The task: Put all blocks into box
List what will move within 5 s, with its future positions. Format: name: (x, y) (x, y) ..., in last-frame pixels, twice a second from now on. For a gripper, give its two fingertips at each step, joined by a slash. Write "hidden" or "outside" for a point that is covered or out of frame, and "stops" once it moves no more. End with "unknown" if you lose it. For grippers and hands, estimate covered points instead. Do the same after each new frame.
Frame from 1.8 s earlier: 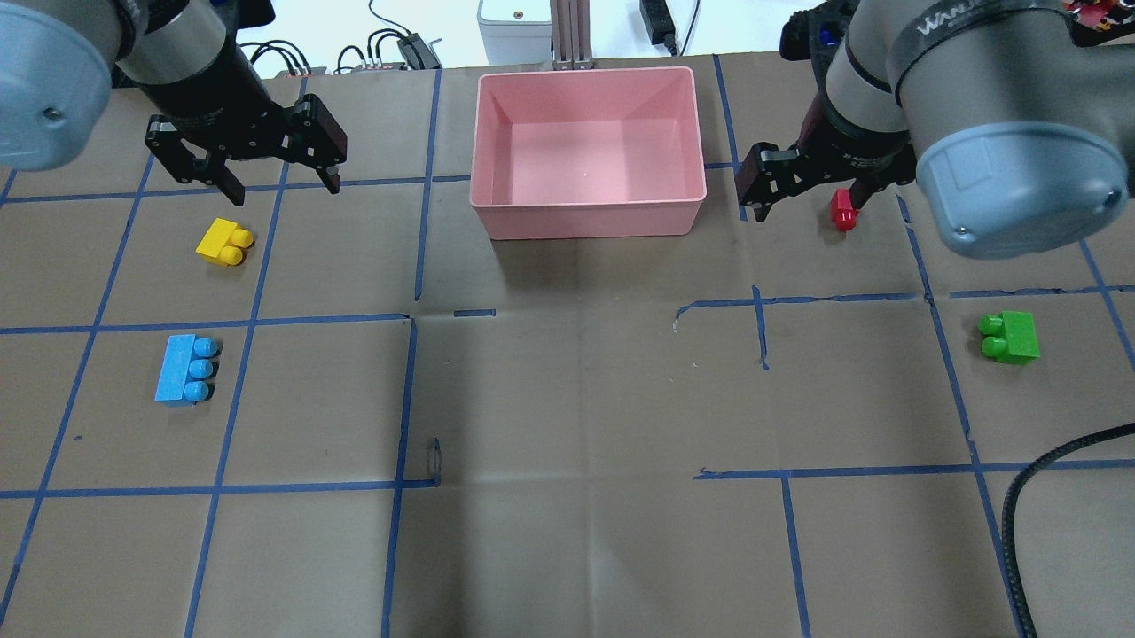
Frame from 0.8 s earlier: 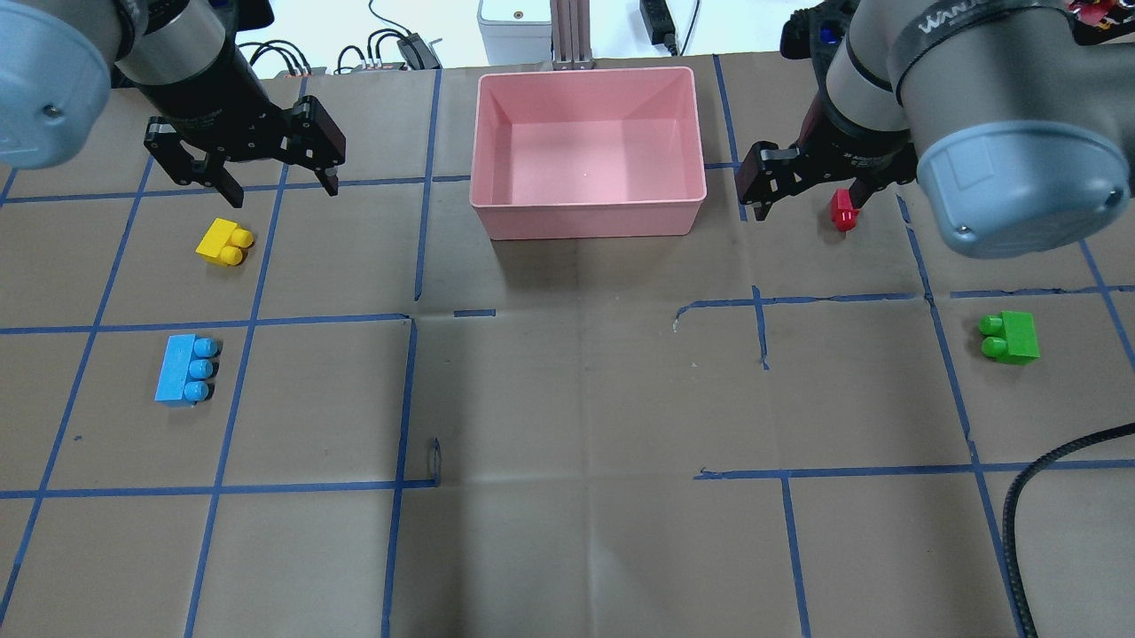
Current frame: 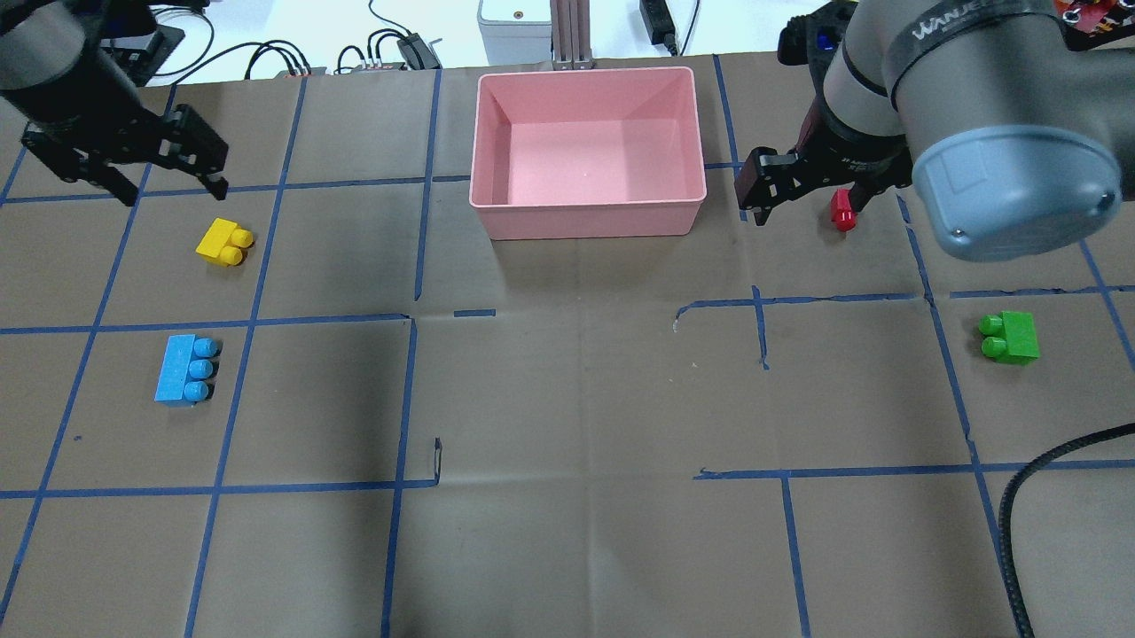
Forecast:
blue block: (188, 369) (188, 369) (188, 369) (188, 369) (188, 369) (188, 369) (188, 369) (191, 374) (167, 351) (93, 252) (184, 170)
green block: (1009, 337) (1009, 337) (1009, 337) (1009, 337) (1009, 337) (1009, 337) (1009, 337) (1014, 337) (1036, 309) (980, 189) (735, 103)
robot's left gripper: (111, 208)/(192, 202) outside/(78, 249) (34, 290)/(108, 274) (106, 307)/(172, 294) (154, 323)/(214, 312) (178, 353)/(235, 345) (185, 361)/(237, 356) (191, 362)/(229, 359) (168, 341)/(208, 337) (88, 243)/(133, 238) (176, 160)/(222, 154)
robot's right gripper: (760, 221)/(847, 210) (791, 235)/(873, 218) (912, 268)/(992, 259) (952, 318)/(1027, 311) (986, 336)/(1060, 337) (984, 330)/(1055, 328) (977, 333)/(1045, 330) (979, 338)/(1042, 336) (1003, 313)/(1051, 310) (956, 201)/(1003, 185) (716, 121)/(748, 91)

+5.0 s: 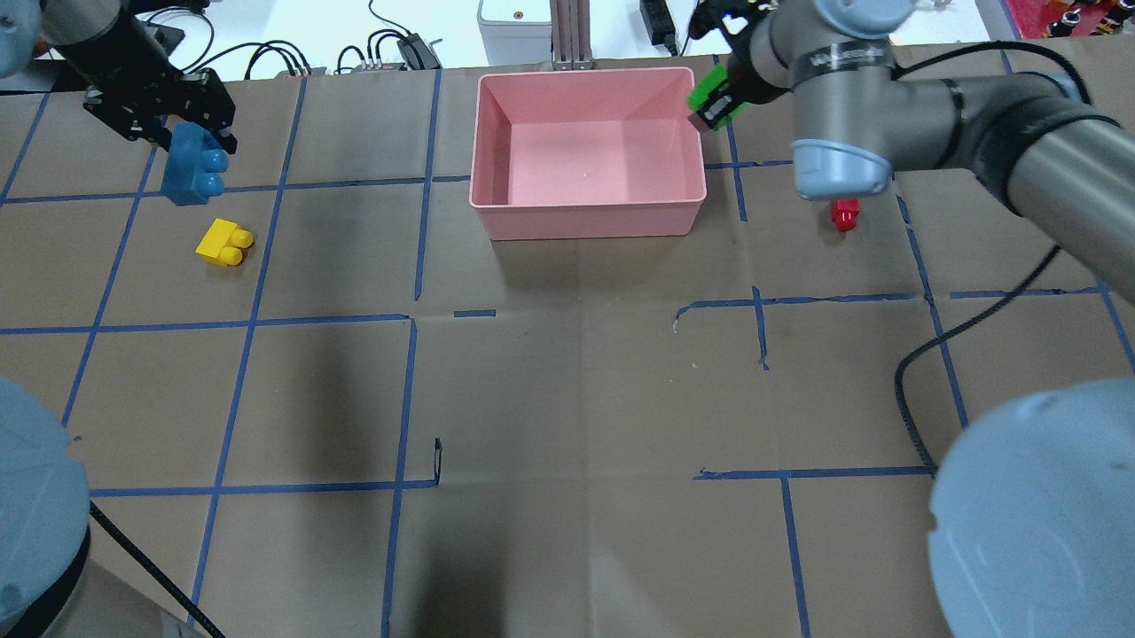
blue block: (193, 163) (304, 107) (373, 82) (474, 104) (545, 121) (530, 143) (513, 167) stops
green block: (713, 96) (576, 80) (566, 162) (559, 164) stops
robot's left gripper: (185, 157)/(230, 149) (288, 104)/(331, 92) (377, 76)/(417, 60) (476, 90)/(516, 72) (521, 117)/(562, 101) (490, 83)/(550, 64) (358, 42)/(427, 28) (225, 60)/(291, 61) (126, 103)/(177, 123) (149, 159)/(193, 180) (192, 203)/(237, 223)
robot's right gripper: (698, 115)/(729, 86) (564, 102)/(591, 73) (567, 123)/(607, 81) (710, 132)/(762, 98) (855, 206)/(916, 191) (832, 215)/(892, 211) (815, 210)/(871, 208) (819, 215)/(874, 213) (823, 215)/(874, 213) (836, 218)/(858, 218) (850, 207)/(873, 206)

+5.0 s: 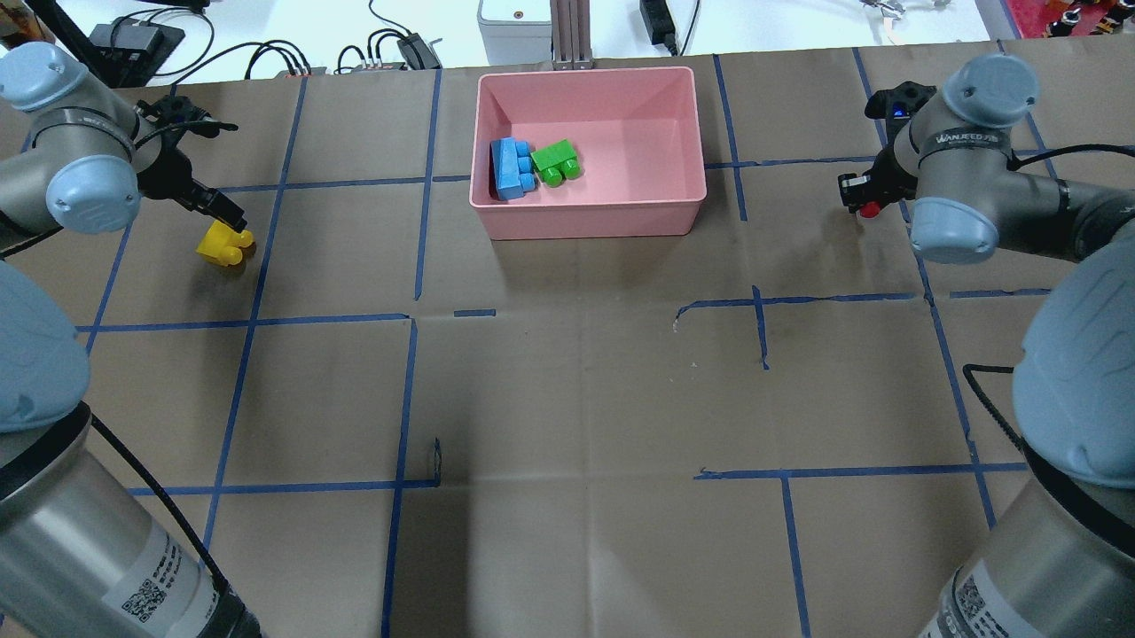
yellow block: (225, 243) (223, 245) (220, 246) (190, 218) (154, 180) (190, 126) (295, 93) (415, 77) (511, 106) (541, 124) (539, 121)
red block: (865, 197) (915, 126) (844, 32) (729, 44) (637, 79) (619, 150) (626, 183) stops
robot's left gripper: (196, 206)/(240, 226) (214, 228)/(256, 245) (212, 234)/(248, 247) (200, 219)/(229, 229) (143, 169)/(178, 176) (174, 114)/(214, 112) (317, 77)/(357, 63) (463, 82)/(501, 65) (521, 131)/(556, 119) (500, 105)/(556, 86) (397, 77)/(464, 62)
robot's right gripper: (854, 205)/(877, 203) (897, 143)/(922, 134) (822, 47)/(847, 30) (739, 53)/(762, 35) (606, 89)/(627, 69) (577, 93)/(623, 49) (658, 85)/(718, 39) (762, 198)/(846, 158) (785, 374)/(882, 357) (814, 362)/(914, 352) (819, 343)/(920, 334)

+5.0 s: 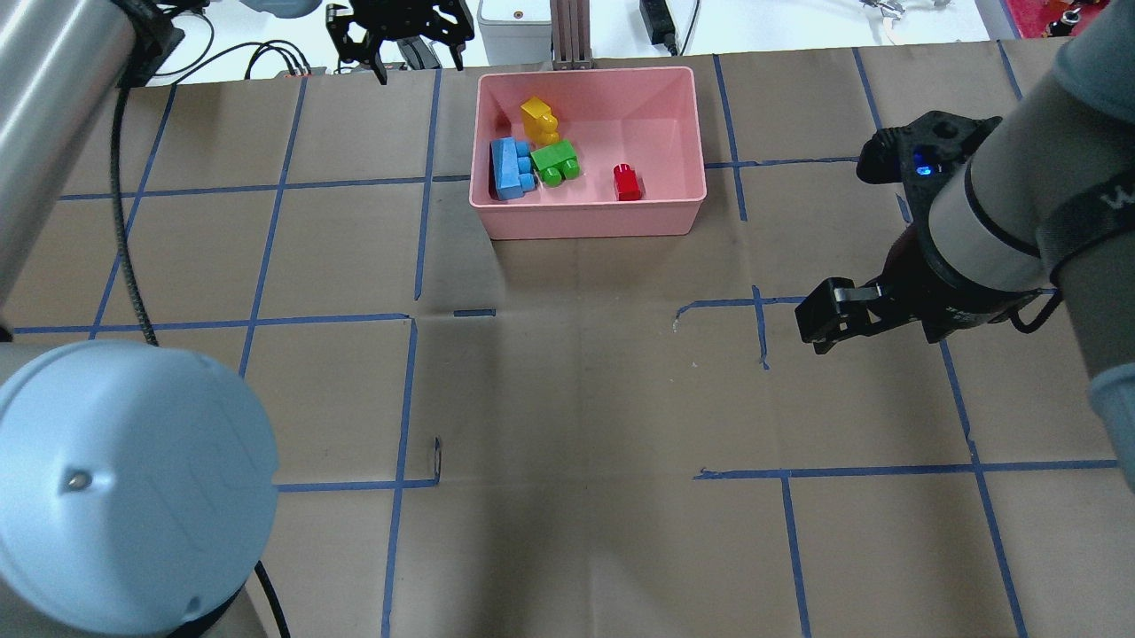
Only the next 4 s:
robot's left gripper: (388, 80)/(456, 66) (299, 140)/(374, 133) (260, 185)/(342, 181) (261, 214)/(344, 210) (269, 215)/(352, 211) stops
robot's right gripper: (819, 343)/(920, 334) (818, 333)/(919, 324) (816, 311)/(917, 302) (816, 305)/(916, 295) (815, 251)/(916, 241) (811, 236)/(911, 226) (810, 232)/(910, 222) stops

